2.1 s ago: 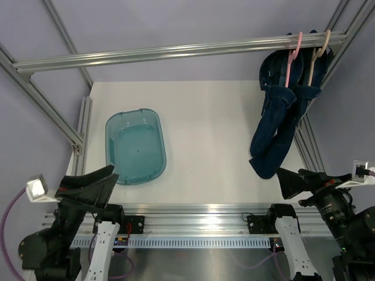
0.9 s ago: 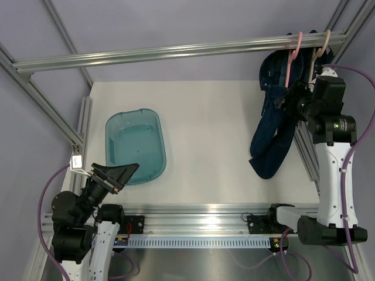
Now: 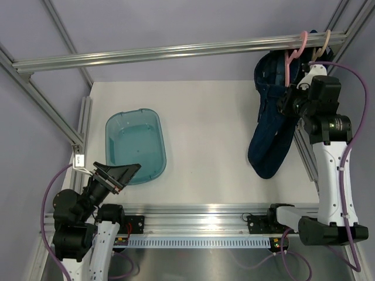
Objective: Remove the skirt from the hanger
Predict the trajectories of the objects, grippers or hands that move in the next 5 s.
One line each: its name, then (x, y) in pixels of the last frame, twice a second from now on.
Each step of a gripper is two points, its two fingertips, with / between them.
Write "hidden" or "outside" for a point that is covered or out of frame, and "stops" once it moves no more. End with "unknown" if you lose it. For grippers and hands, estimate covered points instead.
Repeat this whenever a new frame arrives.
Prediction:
pink hanger: (289, 64) (276, 65) (264, 80) (243, 112) (225, 137) (210, 152) (211, 152) (212, 151) (211, 150) (203, 145) (197, 139)
dark denim skirt: (272, 105) (266, 108) (258, 116) (246, 140) (234, 163) (226, 182) (227, 183) (228, 184) (224, 184) (217, 175) (212, 170)
robot's left gripper: (136, 168)/(139, 163) (137, 169)/(140, 164) (139, 166)/(143, 162) (142, 139)/(149, 133) (182, 136)/(196, 138) (198, 132)/(216, 137) (191, 132)/(208, 137) (204, 130)/(221, 136) (213, 134)/(216, 135) (203, 123)/(206, 124) (199, 120)/(202, 120)
robot's right gripper: (278, 102)/(282, 103) (278, 99)/(282, 99) (274, 100)/(279, 100) (257, 138)/(260, 138) (245, 154)/(247, 153) (234, 165)/(235, 164) (235, 167)/(237, 166) (237, 168)/(238, 167) (238, 173)/(243, 168) (243, 178)/(256, 170) (255, 176)/(255, 176)

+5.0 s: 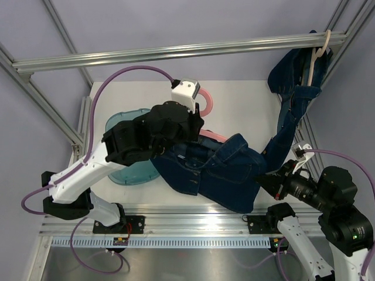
pink hanger: (197, 140) (197, 133) (210, 127) (191, 134) (185, 132) (164, 131) (146, 132) (174, 130) (183, 130) stops
dark denim skirt: (212, 170) (215, 166) (240, 158) (276, 171) (285, 186) (214, 162) (222, 181) (221, 188) stops
buttoned denim skirt with white tag: (295, 102) (295, 102) (295, 102) (297, 101) (303, 100) (297, 103) stops
robot's left gripper: (199, 120)/(202, 121) (199, 113)/(201, 113) (204, 112)/(207, 112) (186, 106)/(188, 106) (191, 103)/(192, 103) (160, 101)/(161, 101) (136, 102)/(136, 102) (171, 100)/(172, 100) (182, 101)/(183, 101) stops
robot's right gripper: (255, 176)/(255, 176) (264, 171)/(264, 171) (296, 174)/(296, 174) (337, 181)/(337, 181) (283, 156)/(283, 156) (240, 134)/(240, 134) (220, 138)/(231, 135) (221, 130)/(225, 130) (194, 145)/(199, 146) (182, 153)/(188, 153) (178, 157)/(184, 155)

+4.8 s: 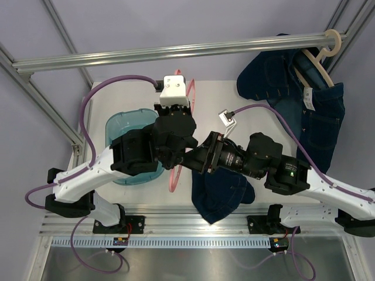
pink hanger: (182, 130) (183, 130) (183, 130) (184, 128) (195, 118) (219, 104) (232, 89) (241, 84) (245, 82) (249, 80) (247, 78)
robot's left gripper: (181, 101)/(182, 101) (181, 100)/(182, 100) (181, 100)/(182, 100) (181, 100)/(182, 99) (158, 106)/(186, 108) (162, 136)/(178, 146) (183, 172)/(202, 183) (190, 183)/(211, 189) (191, 189)/(212, 194) (196, 193)/(216, 197) (196, 195)/(217, 199)
robot's right gripper: (175, 158)/(181, 157) (184, 156)/(188, 155) (174, 159)/(180, 157) (173, 160)/(174, 160) (184, 160)/(184, 160) (200, 131)/(201, 132) (218, 109)/(218, 110) (227, 105)/(228, 106) (235, 104)/(235, 105) (241, 101)/(240, 102) (241, 108)/(243, 121)

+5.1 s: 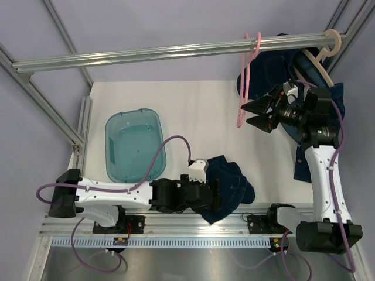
dark denim skirt: (221, 188) (221, 187) (222, 185) (212, 174) (165, 122) (130, 136) (135, 150) stops
robot's left gripper: (199, 194)/(221, 198) (207, 181)/(227, 181) (209, 179)/(227, 179) (211, 175)/(213, 175) (152, 113)/(154, 113) (124, 130)/(126, 129) (133, 145)/(135, 144) (132, 158)/(147, 146) (130, 135)/(147, 125) (166, 149)/(184, 147) (171, 151)/(187, 153)
robot's right gripper: (243, 107)/(247, 120) (251, 119)/(260, 130) (252, 132)/(263, 142) (252, 140)/(264, 149) (255, 142)/(267, 149) (258, 141)/(270, 148) (269, 144)/(283, 148) (285, 116)/(305, 129) (303, 103)/(328, 117) (315, 86)/(344, 98) (348, 87)/outside

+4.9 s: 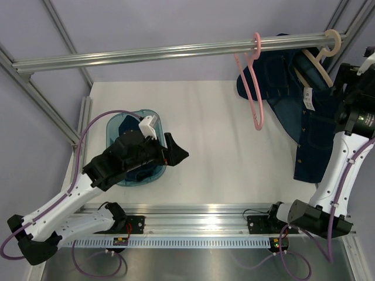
beige hanger: (312, 63) (312, 63) (311, 63) (305, 64) (305, 63) (307, 60) (290, 102) (274, 126) (257, 148) (243, 160) (230, 163)
buttoned denim skirt with white tag: (299, 105) (299, 105) (298, 104) (294, 104) (282, 104) (288, 101) (271, 132) (259, 150) (247, 168) (238, 183) (232, 188)
robot's left gripper: (171, 151)/(188, 153) (172, 150)/(188, 153) (172, 150)/(188, 154) (170, 152)/(185, 156) (168, 154)/(183, 158) (167, 156)/(182, 159) (165, 152)/(179, 156) (165, 153)/(179, 155) (171, 151)/(185, 151) (180, 145)/(195, 142) (182, 143)/(197, 141)
robot's right gripper: (344, 85)/outside (326, 85)/(354, 83) (315, 92)/(325, 90) (308, 91)/(311, 91) (306, 86)/(308, 87) (307, 87)/(309, 88) (290, 121)/(292, 122) (274, 144)/(276, 145) (259, 164)/(260, 165) (247, 180)/(249, 181) (240, 181)/(241, 183)

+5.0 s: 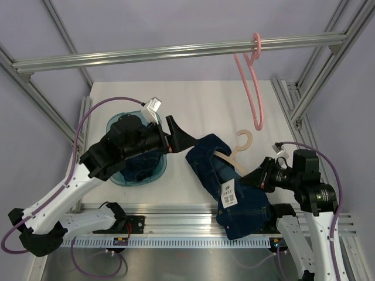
beige hanger: (229, 163) (226, 158) (222, 155) (217, 154) (211, 152) (201, 146) (186, 129) (181, 136) (170, 138) (164, 131) (165, 128)
buttoned denim skirt with white tag: (231, 188) (230, 187) (227, 187) (225, 186) (222, 185) (218, 181) (210, 165) (205, 169) (201, 170) (199, 164) (200, 162)
robot's left gripper: (183, 142)/(197, 141) (198, 139)/(214, 138) (218, 130)/(238, 135) (220, 138)/(232, 142) (222, 138)/(225, 139) (204, 133)/(207, 133) (190, 114)/(193, 114) (182, 122)/(185, 123) (175, 128)/(177, 129) (170, 117)/(173, 118) (171, 117)/(174, 117)
robot's right gripper: (240, 180)/(241, 182) (241, 176)/(242, 177) (238, 174)/(239, 174) (235, 173)/(236, 174) (233, 167)/(235, 168) (237, 151)/(241, 152) (241, 134)/(257, 130) (212, 131)/(233, 122) (225, 158)/(241, 146) (232, 177)/(241, 168) (240, 172)/(240, 172)

